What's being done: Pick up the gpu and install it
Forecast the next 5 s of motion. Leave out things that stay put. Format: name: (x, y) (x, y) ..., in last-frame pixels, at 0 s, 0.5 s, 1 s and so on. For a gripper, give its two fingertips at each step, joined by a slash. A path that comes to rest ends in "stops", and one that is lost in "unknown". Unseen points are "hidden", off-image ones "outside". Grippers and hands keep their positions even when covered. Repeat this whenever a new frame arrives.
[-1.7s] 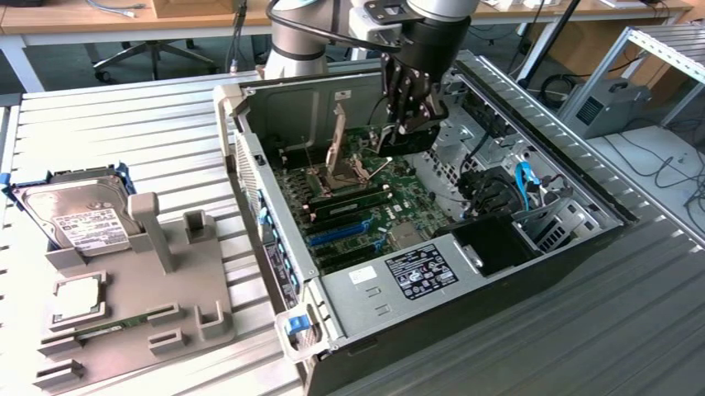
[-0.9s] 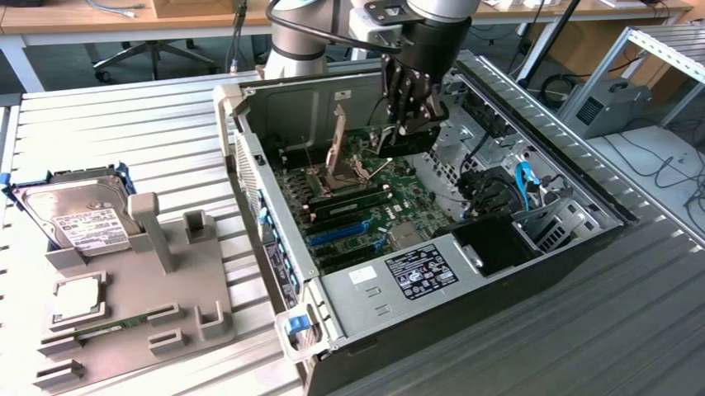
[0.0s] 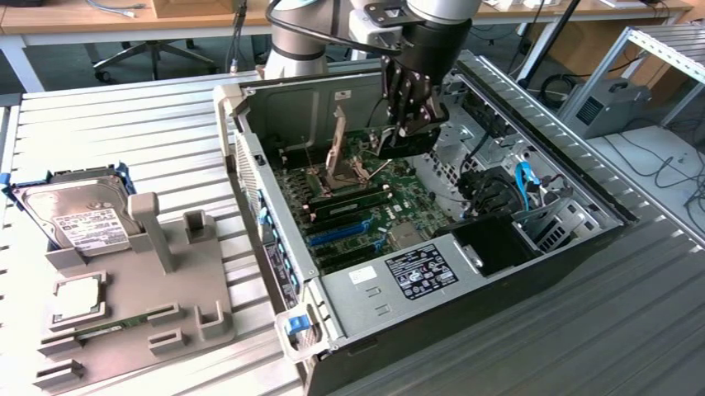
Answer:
graphics card with metal bracket: (388, 145) (388, 146) (388, 147) (388, 148) (388, 149) (388, 150) (387, 151) (386, 152) (385, 154) (384, 157) (381, 159)
gripper: (393, 134)/(398, 142) (393, 134)/(398, 143) (393, 135)/(398, 143) (393, 136)/(398, 144) (393, 137)/(398, 145) (392, 138)/(397, 146) (392, 139)/(397, 147) (391, 141)/(396, 149) (390, 143)/(395, 151) stops

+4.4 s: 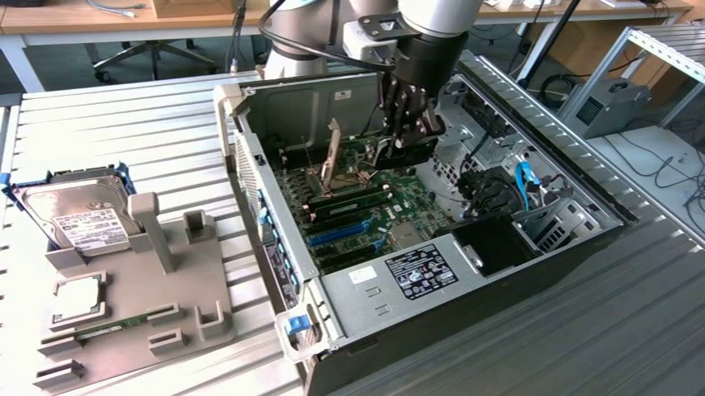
graphics card with metal bracket: (384, 156) (382, 158) (379, 160) (378, 162) (376, 163) (374, 164) (371, 167) (365, 172) (352, 183) (347, 190) (353, 189)
gripper: (389, 144)/(394, 153) (387, 146)/(392, 155) (384, 148)/(389, 156) (382, 149)/(387, 158) (380, 150)/(385, 159) (379, 151)/(384, 160) (378, 153)/(382, 162) (371, 159)/(376, 168) (357, 171)/(362, 180) (352, 179)/(357, 188) (360, 177)/(364, 187)

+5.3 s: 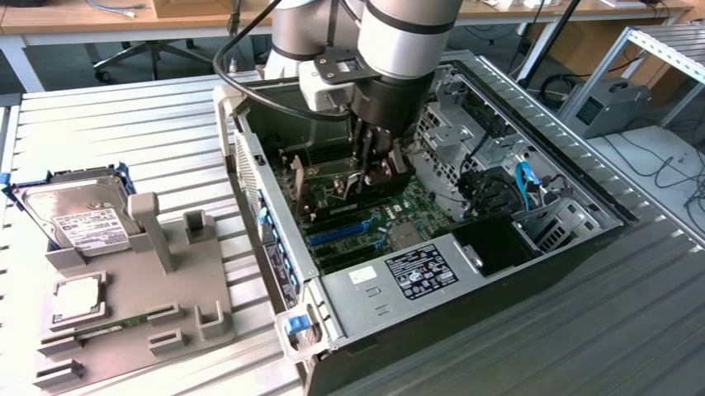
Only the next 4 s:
graphics card with metal bracket: (357, 188) (357, 194) (356, 199) (355, 203) (354, 205) (354, 207) (353, 209) (352, 211) (350, 215)
gripper: (361, 178)/(365, 187) (362, 183)/(367, 192) (361, 189)/(365, 198) (360, 192)/(364, 201) (359, 193)/(364, 203) (359, 194)/(363, 204) (358, 196)/(363, 205) (358, 197)/(363, 207) (356, 201)/(361, 210)

